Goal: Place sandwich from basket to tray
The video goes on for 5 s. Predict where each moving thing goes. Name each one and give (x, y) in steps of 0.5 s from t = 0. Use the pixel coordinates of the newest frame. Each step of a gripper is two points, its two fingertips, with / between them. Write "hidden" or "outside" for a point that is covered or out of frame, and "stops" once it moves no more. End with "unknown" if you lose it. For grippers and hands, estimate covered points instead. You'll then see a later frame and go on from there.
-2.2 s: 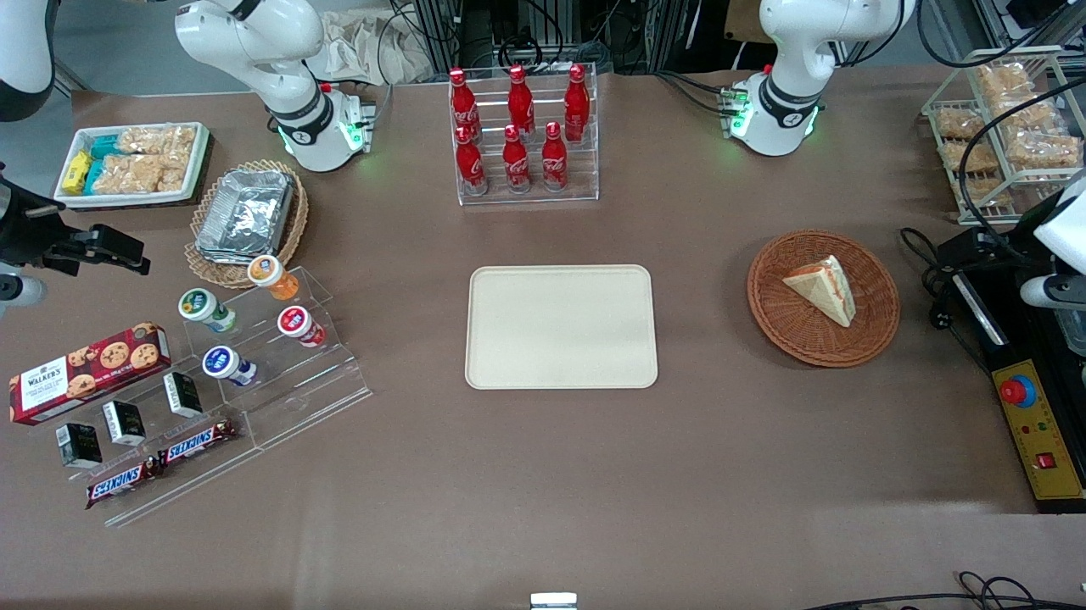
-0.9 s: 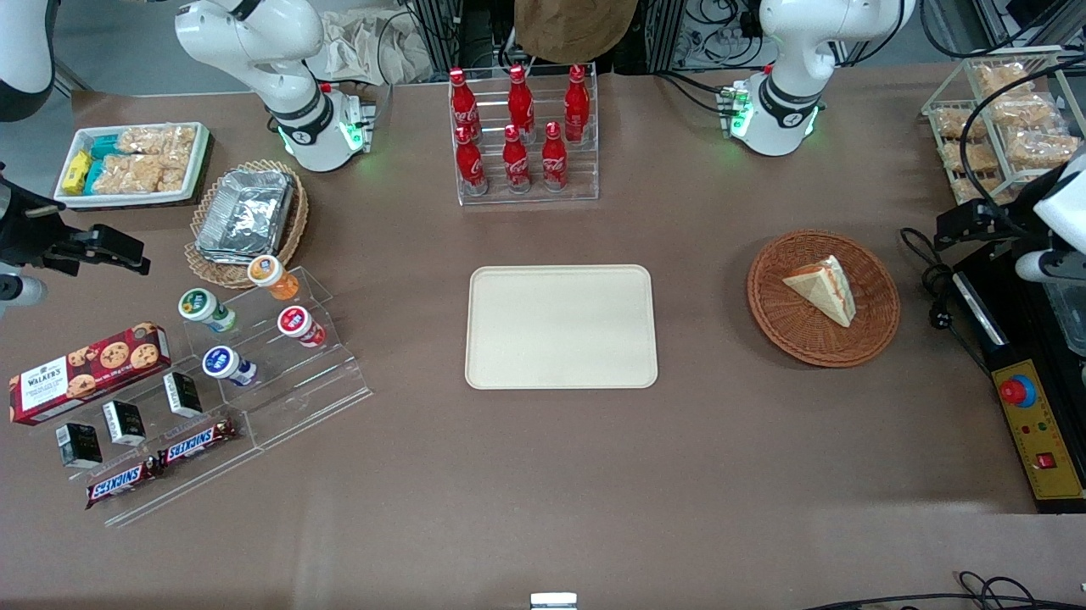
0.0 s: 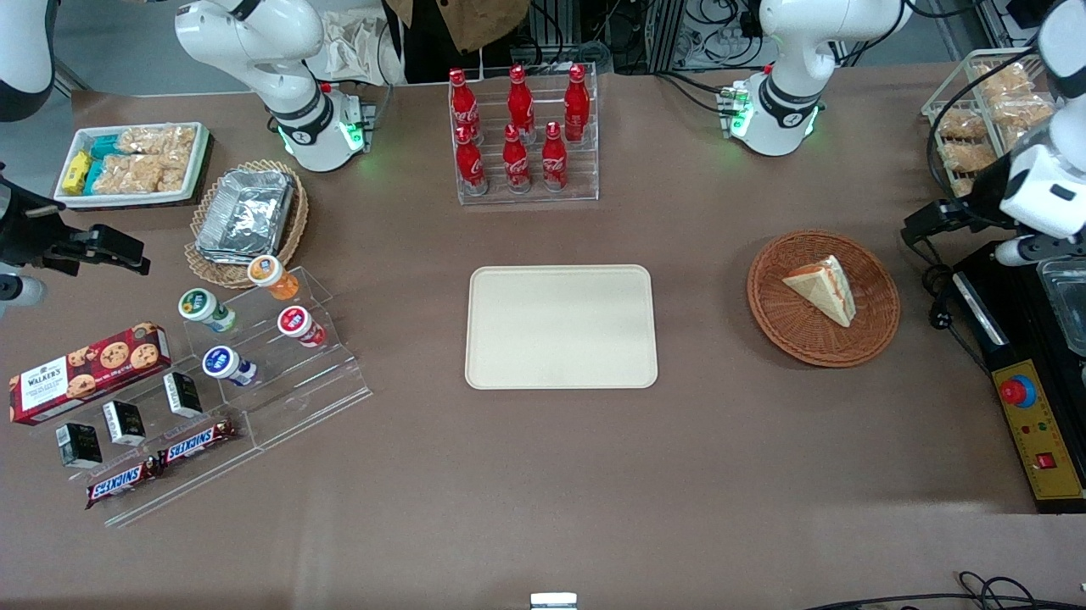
triangular sandwich: (823, 288) (823, 288) (823, 288) (823, 288) (823, 288) (823, 288) (823, 288) (829, 287) (859, 277) (859, 268) (788, 276)
gripper: (910, 240)/(968, 228) (877, 248)/(924, 229) (851, 263)/(893, 242) (834, 273)/(869, 251) (815, 280)/(847, 256) (809, 290)/(838, 266) (805, 291)/(823, 272) (811, 290)/(819, 282) (842, 267)/(853, 259) (869, 254)/(884, 247) (781, 254)/(799, 251)

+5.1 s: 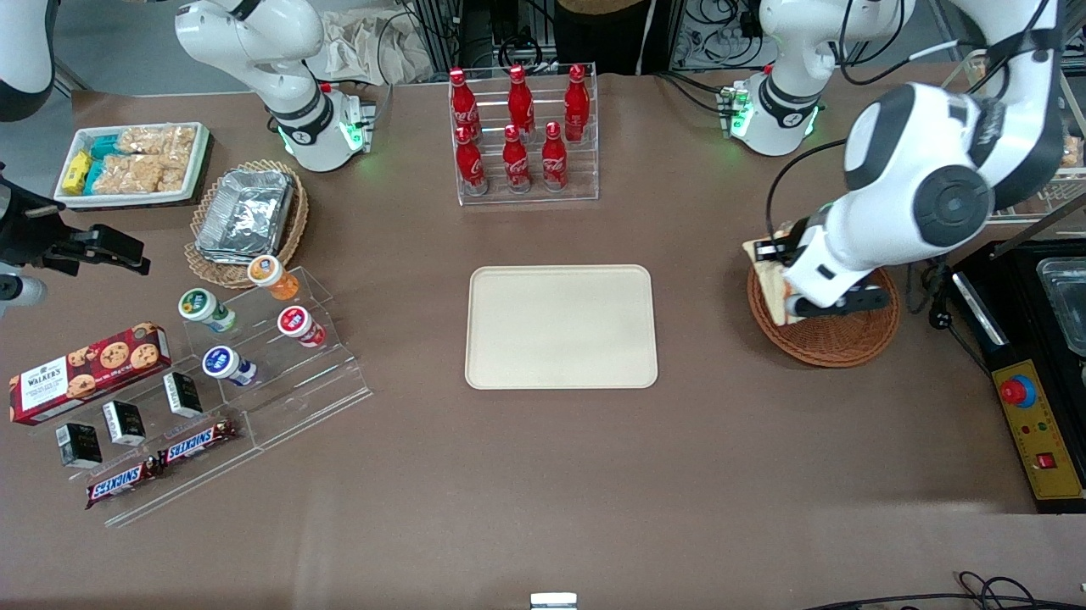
triangular sandwich: (776, 278) hidden hidden hidden hidden hidden hidden (635, 329) stops
gripper: (767, 256)/(785, 254) (681, 286)/(698, 284) (641, 306)/(656, 305) (625, 309)/(640, 308) (625, 312)/(644, 311) (611, 314)/(656, 313) (635, 312)/(684, 308) (680, 323)/(731, 314) (763, 348)/(817, 336) (860, 333)/(922, 323) (923, 299)/(990, 293)

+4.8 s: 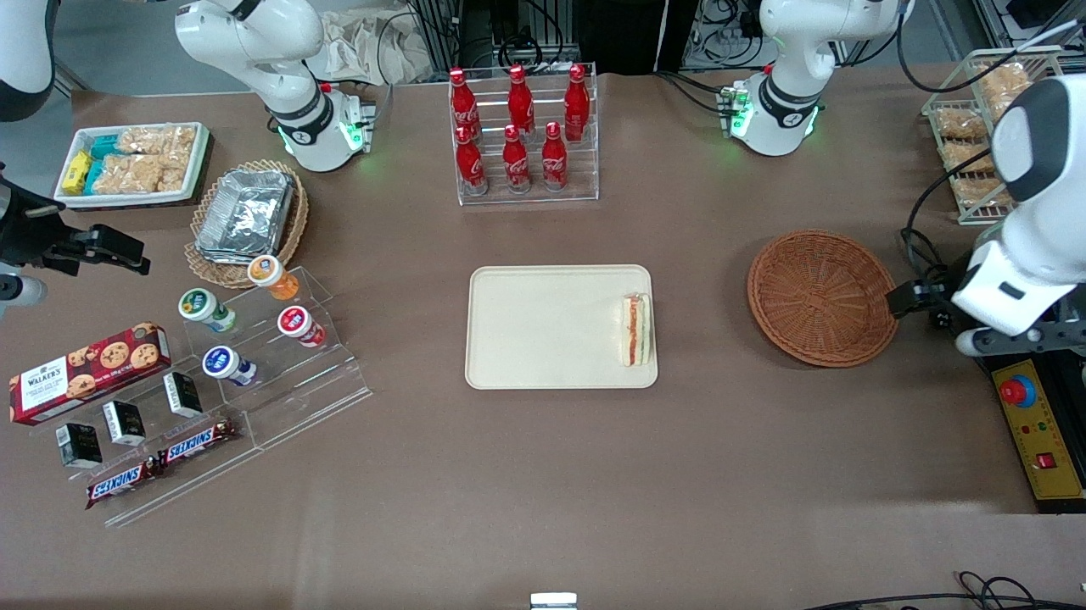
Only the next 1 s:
gripper: (898, 313)/(963, 306) (938, 288)/(1004, 284) (959, 276)/(1027, 272)

